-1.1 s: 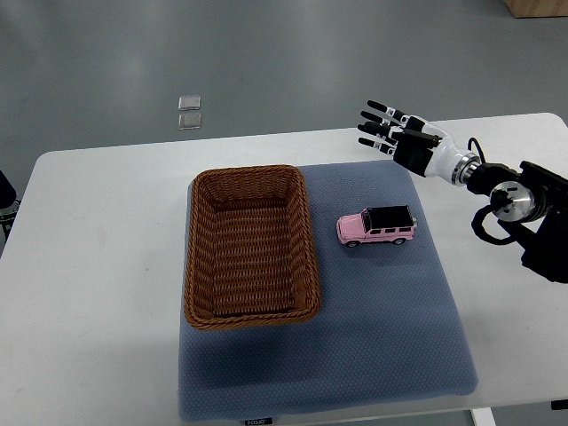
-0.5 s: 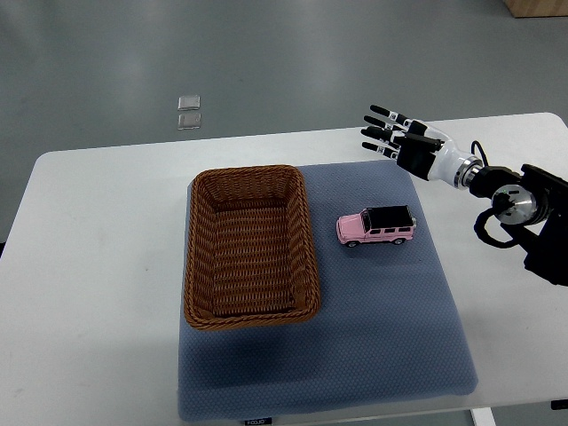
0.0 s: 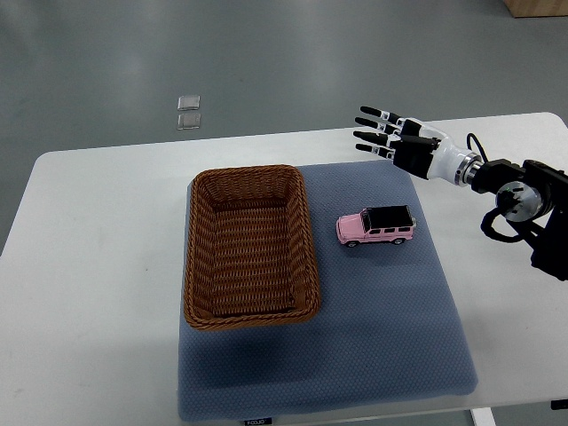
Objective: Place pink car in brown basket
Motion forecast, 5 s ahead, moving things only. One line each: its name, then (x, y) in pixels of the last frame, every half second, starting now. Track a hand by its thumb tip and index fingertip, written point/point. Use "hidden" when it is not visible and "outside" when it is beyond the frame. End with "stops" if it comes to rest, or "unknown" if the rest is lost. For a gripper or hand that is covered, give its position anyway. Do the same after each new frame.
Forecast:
pink toy car: (376, 225) (376, 225) (376, 225) (376, 225) (376, 225) (375, 228) (372, 211) (345, 172) (276, 190) (253, 221) (254, 228)
black and white robot hand: (435, 143)/(361, 109) (379, 193)/(357, 140) (387, 212)/(354, 162) (395, 231)/(352, 185) (393, 241)/(357, 193) (393, 240)/(363, 206) (392, 222)/(365, 191) (369, 183)/(343, 148) (299, 201)/(274, 165) (274, 224)/(243, 186) (328, 200)/(283, 163)

